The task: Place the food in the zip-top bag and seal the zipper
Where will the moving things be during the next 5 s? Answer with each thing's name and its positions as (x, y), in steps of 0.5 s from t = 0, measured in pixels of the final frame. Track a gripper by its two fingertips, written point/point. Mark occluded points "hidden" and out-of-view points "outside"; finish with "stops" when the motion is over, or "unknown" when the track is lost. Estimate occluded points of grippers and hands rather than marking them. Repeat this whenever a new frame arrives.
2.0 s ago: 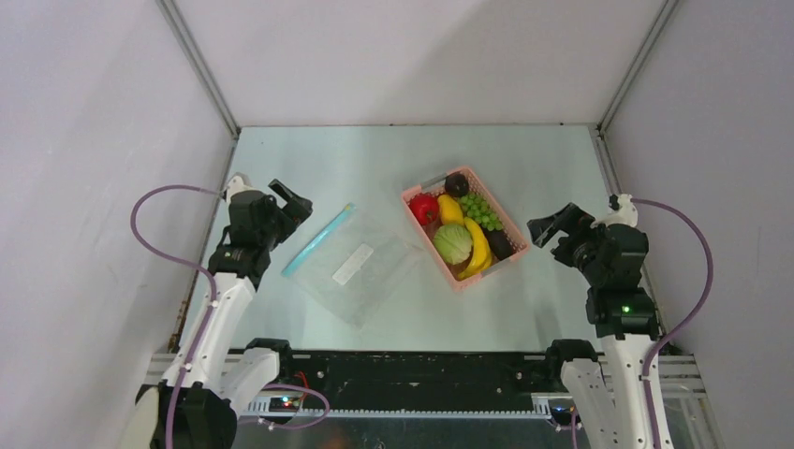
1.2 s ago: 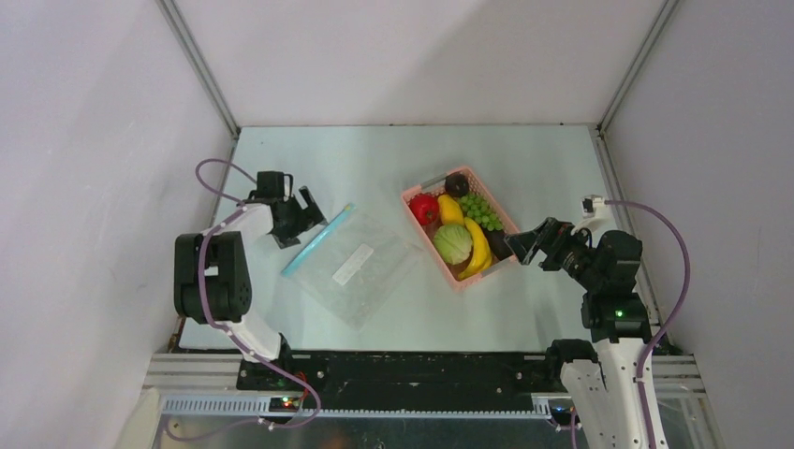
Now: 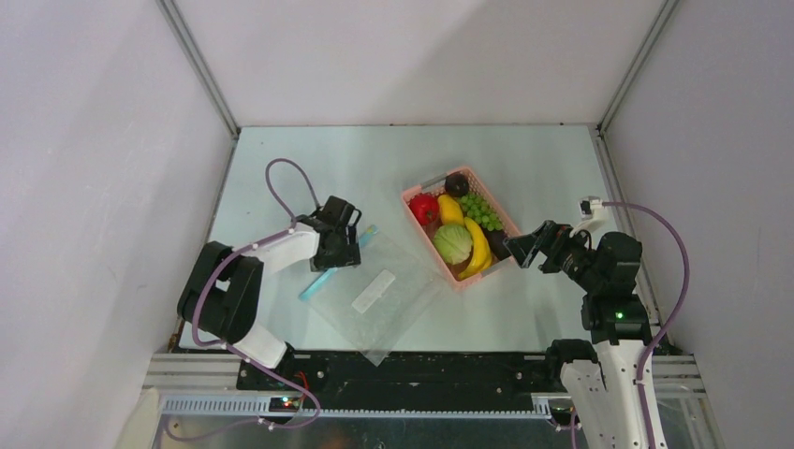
clear zip-top bag with blue zipper: (373, 291) (373, 291) (348, 226) (367, 210) (413, 228) (420, 240) (423, 245) (428, 250) (424, 256) (424, 249) (427, 243)
left gripper: (357, 231)/(357, 260) (347, 259)/(351, 262) (325, 215)/(328, 217) (357, 225)/(360, 228) (417, 236)/(421, 239) (430, 247)/(434, 250) (438, 251)/(442, 254) (426, 242)/(441, 271) (407, 248)/(431, 274) (427, 257)/(442, 285) (427, 267)/(439, 287)
right gripper: (505, 242)/(522, 267) (509, 239)/(525, 265) (496, 239)/(517, 264) (448, 245)/(471, 263) (445, 231)/(464, 252) (450, 213)/(464, 231) (449, 214)/(455, 222) (442, 217)/(445, 221) (433, 225)/(435, 228) (433, 217)/(436, 220) (437, 211)/(439, 215)

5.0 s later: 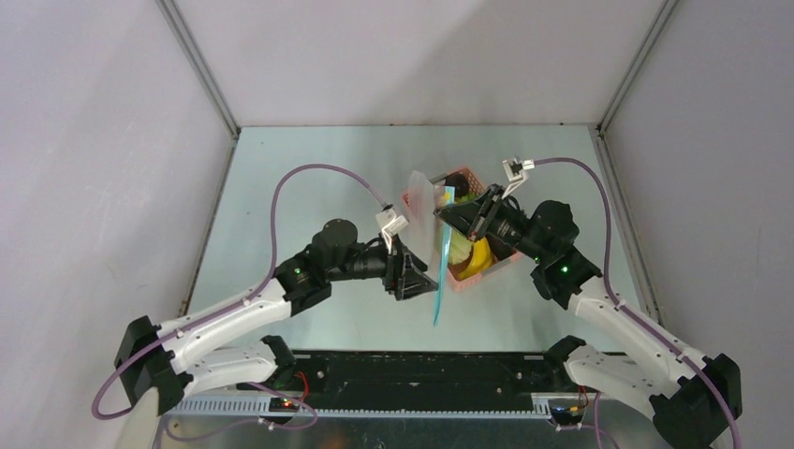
clear zip-top bag with blue zipper: (427, 243) (427, 244) (426, 242) (426, 240) (419, 234) (407, 226) (409, 228) (412, 233) (416, 237) (419, 241) (426, 249)
left gripper: (427, 267)/(439, 287) (427, 272)/(438, 288) (431, 273)/(438, 284) (435, 275)/(438, 281) (426, 268)/(427, 272) (411, 256)/(412, 259) (410, 259)/(412, 263) (411, 265)/(414, 271) (413, 271)/(416, 278) (408, 264)/(412, 270) (383, 247)/(409, 267)
right gripper: (437, 211)/(439, 215) (435, 213)/(438, 217) (436, 213)/(445, 227) (436, 212)/(451, 236) (436, 219)/(453, 246) (419, 232)/(439, 254) (409, 233)/(425, 251) (412, 232)/(421, 244) (414, 231)/(418, 237) (415, 234)/(418, 237) (423, 240)/(425, 244)

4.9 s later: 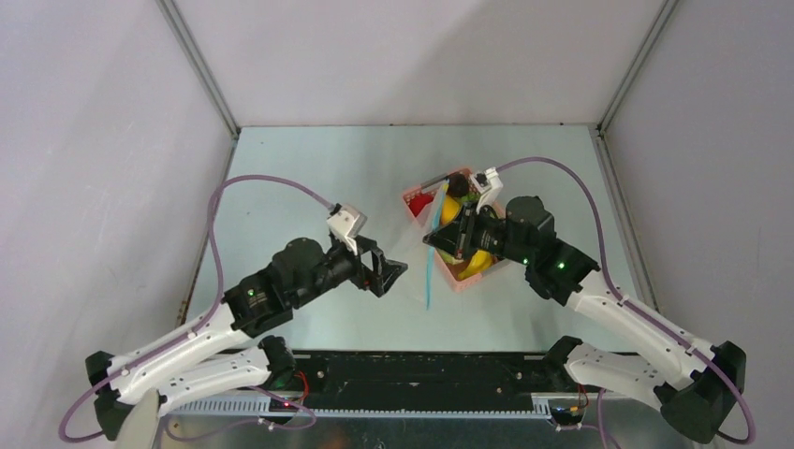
clear zip-top bag with blue zipper: (427, 247) (416, 264) (414, 268) (417, 272) (416, 267) (414, 263) (416, 265) (414, 265) (413, 268) (418, 259) (421, 250)
left gripper: (378, 246)/(407, 267) (419, 263)/(423, 270) (422, 271)/(422, 274) (423, 274)/(423, 278) (420, 267)/(420, 271) (417, 266)/(417, 269) (418, 267)/(418, 270) (418, 267)/(418, 270) (419, 269)/(419, 272) (414, 264)/(414, 268) (405, 236)/(426, 258)
right gripper: (423, 238)/(426, 242) (422, 254)/(423, 258) (432, 263)/(441, 269) (432, 277)/(458, 288) (429, 287)/(463, 302) (423, 285)/(452, 301) (423, 289)/(450, 306) (427, 289)/(451, 306) (428, 274)/(447, 297) (433, 263)/(439, 271) (433, 259)/(436, 263)

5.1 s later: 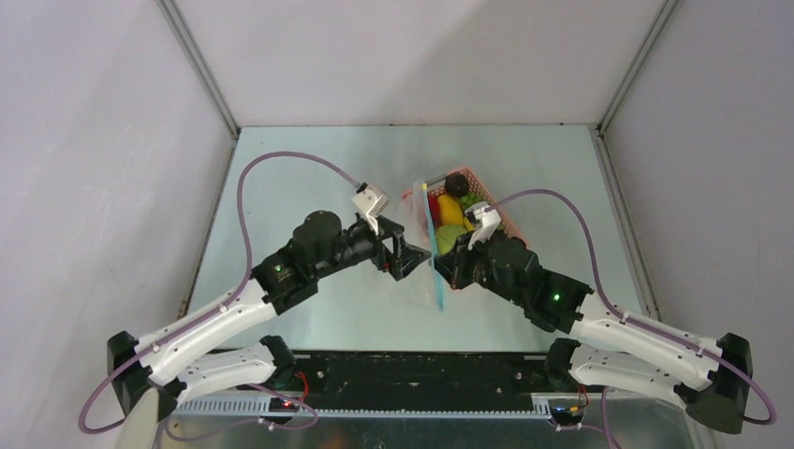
clear zip-top bag with blue zipper: (422, 248) (422, 243) (422, 242) (419, 242) (418, 232) (419, 223) (410, 222) (394, 229) (403, 232) (403, 232) (385, 228)
left gripper: (403, 228)/(431, 256) (419, 223)/(432, 252) (421, 228)/(426, 255) (429, 217)/(426, 254) (415, 234)/(415, 239) (414, 235)/(415, 239) (402, 239)/(403, 243) (378, 258)/(378, 263) (380, 257)/(380, 262) (378, 255)/(378, 260) (373, 253)/(373, 258)
right gripper: (433, 259)/(435, 263) (426, 259)/(428, 263) (426, 257)/(428, 261) (424, 259)/(427, 263) (435, 255)/(438, 259) (454, 250)/(457, 254) (443, 246)/(450, 254) (418, 243)/(431, 261) (425, 225)/(431, 233) (423, 221)/(426, 225) (403, 228)/(420, 250)

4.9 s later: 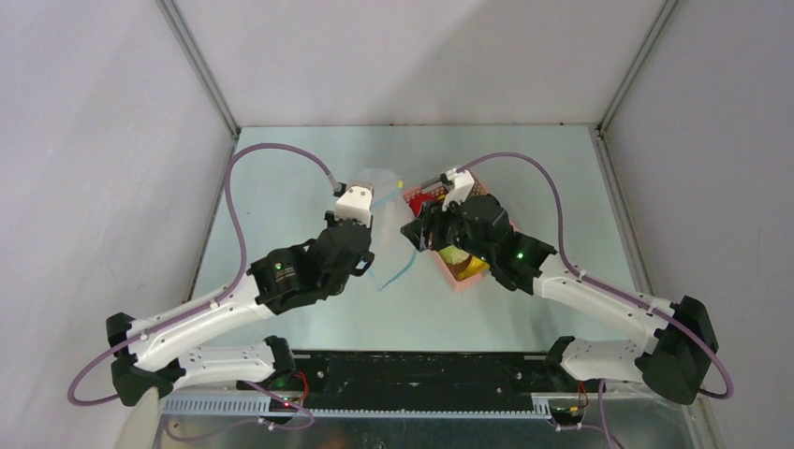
clear zip-top bag with blue zipper: (386, 228) (374, 224) (382, 227) (385, 230) (386, 233) (386, 234) (387, 237) (386, 243) (385, 247) (386, 245) (380, 239)
green cabbage: (453, 243) (453, 243) (453, 243) (451, 236) (445, 229) (423, 228) (409, 246) (399, 242) (394, 240) (375, 258) (367, 261)
left gripper: (372, 254)/(372, 259) (376, 239)/(377, 243) (385, 227)/(386, 230) (386, 226)/(387, 230) (386, 227)/(387, 231) (387, 227)/(389, 231) (389, 226)/(390, 229) (384, 231)/(386, 235) (379, 243)/(380, 248) (373, 236)/(374, 241) (358, 224)/(359, 229)
right gripper: (401, 229)/(418, 251) (423, 219)/(439, 240) (444, 214)/(444, 250) (447, 214)/(446, 249) (445, 218)/(447, 247) (422, 237)/(443, 258) (407, 251)/(425, 268) (396, 244)/(409, 258) (397, 232)/(408, 249) (392, 226)/(410, 245) (438, 201)/(448, 220)

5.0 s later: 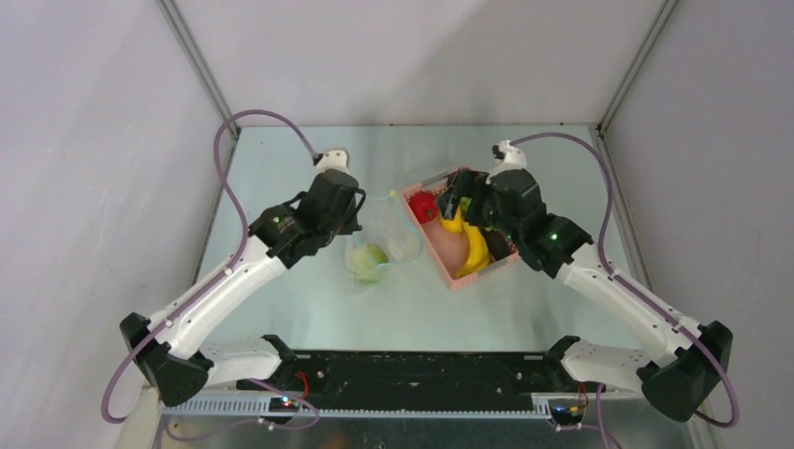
clear zip-top bag with blue zipper: (381, 239) (348, 232) (368, 239) (381, 241) (374, 239) (375, 243) (389, 250) (387, 252) (383, 251) stops
green cabbage: (368, 262) (333, 247) (353, 258) (382, 262) (370, 263) (371, 263) (384, 266) (379, 268) (373, 268) stops
yellow banana bunch: (478, 249) (478, 249) (473, 249) (471, 240) (471, 213) (424, 207) (397, 214) (390, 232) (391, 225) stops
left gripper: (359, 224)/(360, 229) (332, 221)/(333, 226) (348, 224)/(349, 229) (357, 219)/(359, 224) (363, 228)/(365, 233) (365, 228)/(366, 233) (369, 225)/(371, 229) stops
right gripper: (437, 201)/(448, 220) (461, 205)/(455, 236) (465, 233)/(481, 245) (467, 230)/(481, 240) (469, 209)/(478, 225) (422, 204)/(436, 220) (394, 210)/(410, 227) (386, 228)/(402, 243) (387, 221)/(403, 242) (386, 223)/(402, 244) (388, 226)/(401, 249)

